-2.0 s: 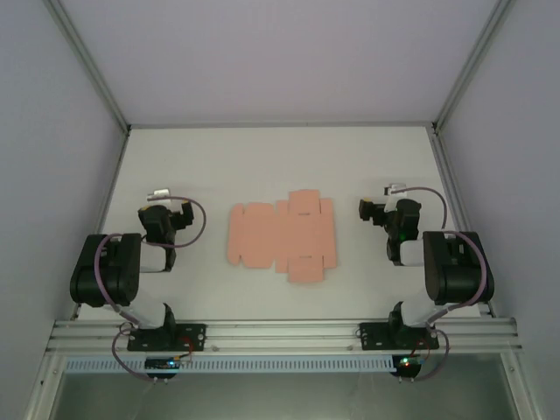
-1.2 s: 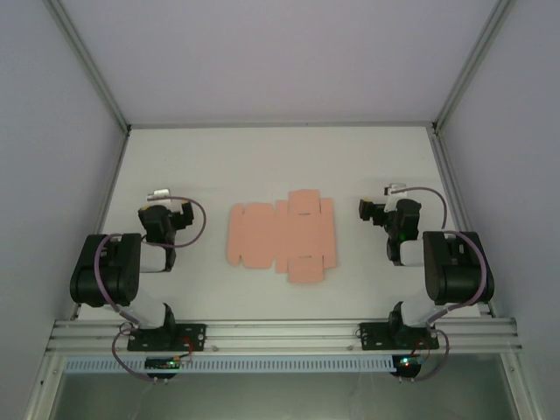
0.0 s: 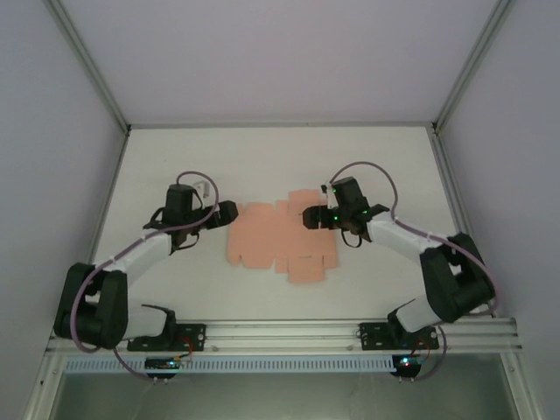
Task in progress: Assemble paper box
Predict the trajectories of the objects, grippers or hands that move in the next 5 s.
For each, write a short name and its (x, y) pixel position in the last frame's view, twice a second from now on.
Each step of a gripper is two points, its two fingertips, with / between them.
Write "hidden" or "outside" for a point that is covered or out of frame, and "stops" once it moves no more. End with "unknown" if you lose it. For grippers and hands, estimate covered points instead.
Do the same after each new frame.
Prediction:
salmon-pink paper box blank: (283, 235) (283, 236) (284, 226) (282, 187) (282, 184) (280, 191) (278, 216) (275, 237) (279, 244) stops
robot's left gripper: (211, 213)/(235, 207) (234, 229)/(251, 224) (250, 214)/(251, 213) (241, 183)/(242, 183) (240, 179)/(241, 179) (233, 186)/(241, 184) (199, 212)/(224, 205) (214, 192)/(238, 186) (237, 193)/(258, 188) (248, 207)/(264, 203) (265, 207)/(271, 204)
robot's right gripper: (305, 214)/(327, 212) (301, 224)/(321, 223) (303, 217)/(323, 216) (334, 195)/(352, 195) (332, 198)/(335, 197) (331, 199)/(331, 199) (318, 212)/(318, 212) (302, 204)/(302, 204) (296, 203)/(296, 203) stops

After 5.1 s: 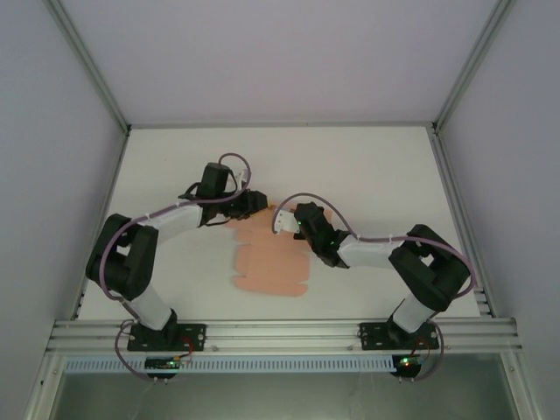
salmon-pink paper box blank: (276, 246) (276, 239) (276, 232) (275, 229) (274, 229) (276, 231) (282, 235) (284, 231) (282, 225) stops
robot's left gripper: (266, 206)/(271, 203) (261, 210)/(271, 204) (213, 215)/(238, 207) (204, 230)/(229, 220) (229, 219)/(247, 215) (245, 215)/(253, 213) (252, 221)/(262, 220) (228, 213)/(255, 212) (214, 204)/(240, 200) (250, 237)/(254, 237) (249, 240)/(251, 239)
robot's right gripper: (296, 205)/(296, 205) (294, 207)/(294, 207) (300, 195)/(300, 195) (301, 192)/(301, 192) (299, 194)/(299, 194) (298, 195)/(298, 195) (300, 197)/(300, 197) (303, 195)/(303, 195) (298, 182)/(298, 182) (297, 190)/(297, 190) (296, 200)/(296, 200)

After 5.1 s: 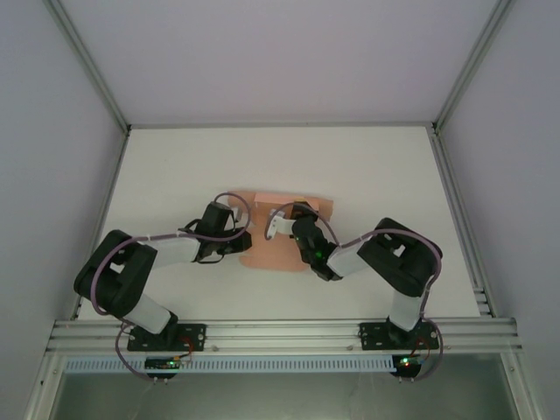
robot's left gripper: (249, 240)/(251, 239) (239, 218)/(253, 217) (192, 181)/(218, 173) (231, 212)/(241, 211) (246, 218)/(254, 219) (244, 219)/(253, 222) (242, 210)/(252, 214) (247, 208)/(257, 213) (257, 204)/(262, 207) (256, 198)/(262, 199) (258, 196)/(259, 196)

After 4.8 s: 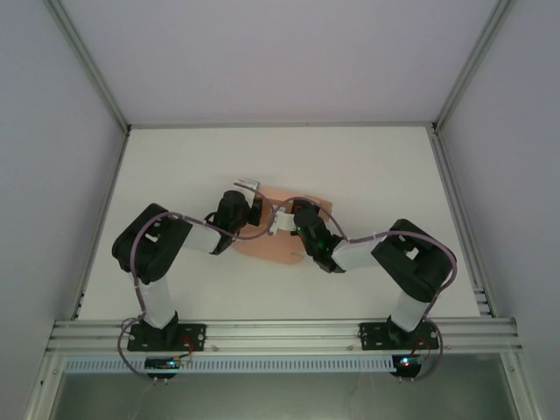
salmon-pink paper box blank: (279, 223) (274, 221) (273, 221) (271, 215) (270, 217) (267, 225) (268, 221) (270, 220) stops
robot's left gripper: (258, 196)/(259, 197) (256, 193)/(257, 193) (261, 194)/(262, 194) (259, 185)/(261, 186) (260, 189)/(262, 190) (247, 200)/(249, 200) stops
robot's right gripper: (294, 199)/(294, 199) (304, 204)/(323, 181) (309, 203)/(311, 200) (308, 199)/(308, 199) (306, 203)/(307, 203) (297, 221)/(317, 204) (302, 198)/(329, 186) (287, 195)/(313, 182) (302, 189)/(330, 176) (293, 196)/(319, 184) (290, 181)/(321, 176)

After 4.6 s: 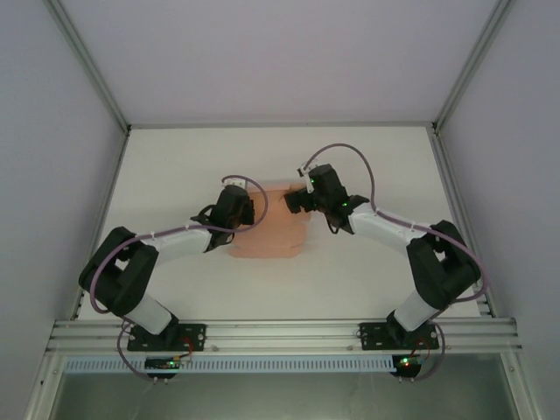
robot's right gripper: (290, 191)/(317, 180) (291, 182)/(322, 177) (322, 212)/(354, 209) (314, 207)/(344, 204) (295, 199)/(324, 193) (287, 196)/(318, 189) (299, 204)/(330, 193) (333, 197)/(354, 191) (300, 209)/(309, 200) (283, 207)/(293, 201) (291, 189)/(291, 189)

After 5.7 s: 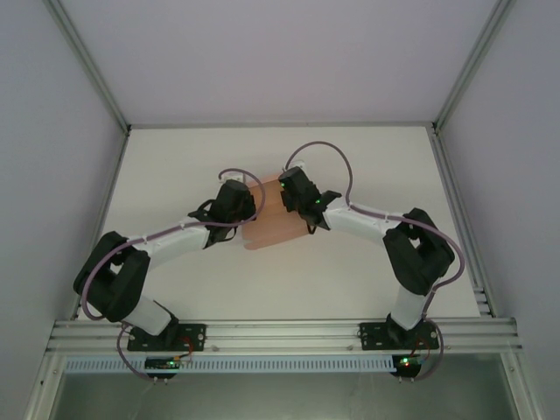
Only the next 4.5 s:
salmon-pink paper box blank: (273, 213) (275, 210) (277, 209) (277, 211) (277, 213) (277, 213) (277, 209) (282, 204) (282, 208) (280, 212)
robot's right gripper: (292, 187)/(296, 186) (299, 183)/(301, 183) (299, 181)/(300, 182) (295, 184)/(301, 183) (289, 186)/(304, 181) (285, 183)/(294, 180) (291, 179)/(292, 179) (300, 174)/(301, 174) (294, 180)/(301, 178) (290, 188)/(300, 185)

